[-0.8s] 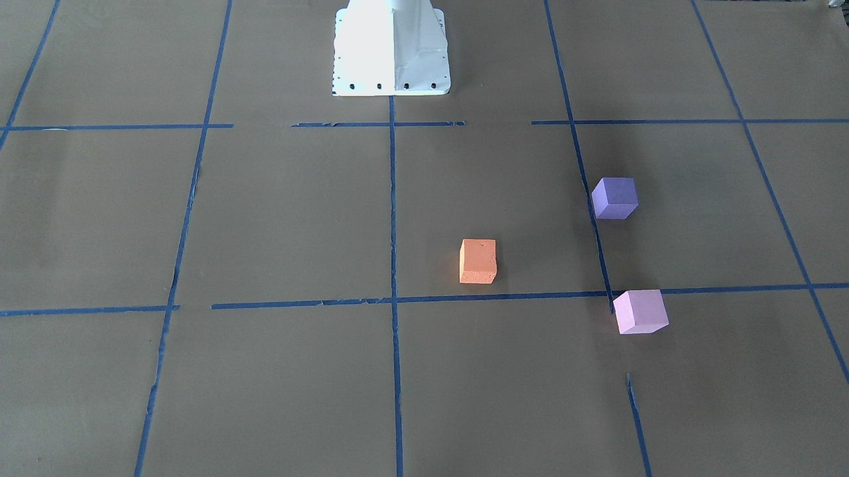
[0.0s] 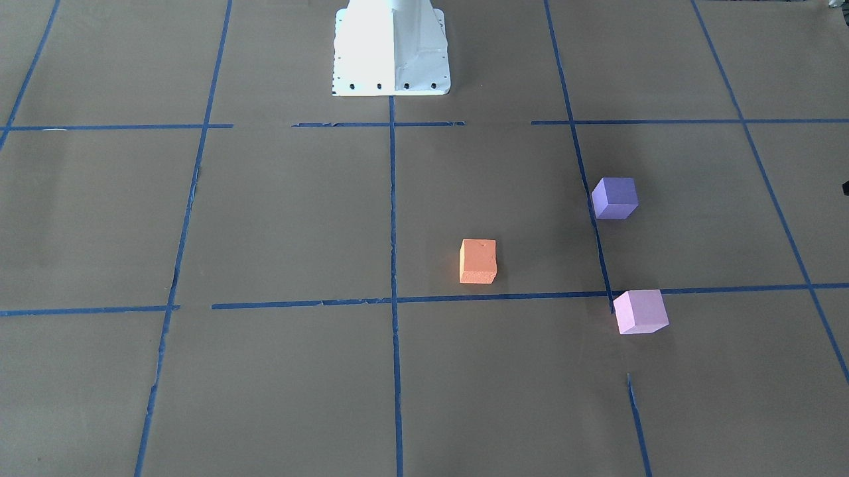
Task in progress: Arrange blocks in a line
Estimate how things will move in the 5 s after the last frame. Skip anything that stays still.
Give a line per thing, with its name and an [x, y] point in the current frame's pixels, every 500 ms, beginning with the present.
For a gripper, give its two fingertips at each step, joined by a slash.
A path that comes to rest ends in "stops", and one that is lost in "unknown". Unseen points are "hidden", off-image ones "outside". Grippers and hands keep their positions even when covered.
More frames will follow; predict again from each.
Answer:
orange block: [478, 261] [478, 261] [478, 261] [478, 261] [479, 262] [482, 263] [531, 268] [579, 272] [621, 266] [632, 263] [632, 263]
robot's left gripper: outside/[846, 195] [738, 241]/[687, 227] [546, 248]/[498, 243] [501, 250]/[454, 248] [504, 260]/[458, 260] [502, 262]/[458, 262] [500, 268]/[472, 269] [591, 275]/[563, 274] [640, 267]/[613, 265] [657, 265]/[612, 263] [754, 262]/[697, 259]

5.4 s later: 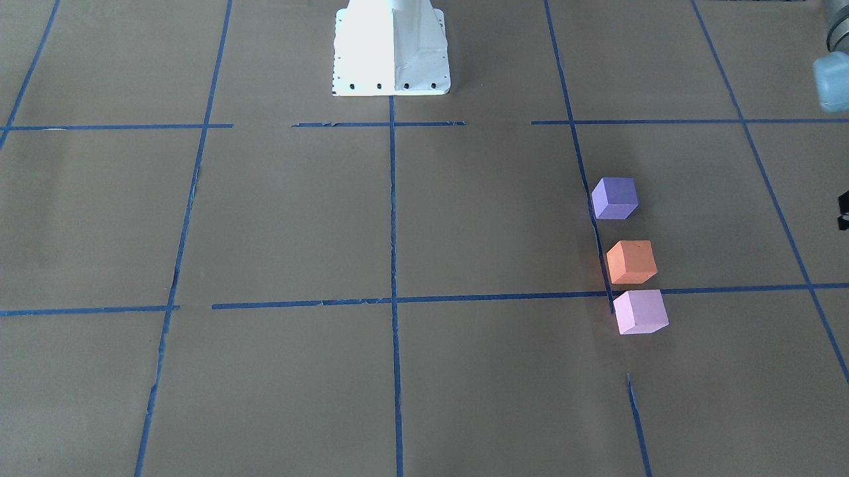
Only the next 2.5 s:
robot's left gripper: outside/[841, 229] outside outside stops

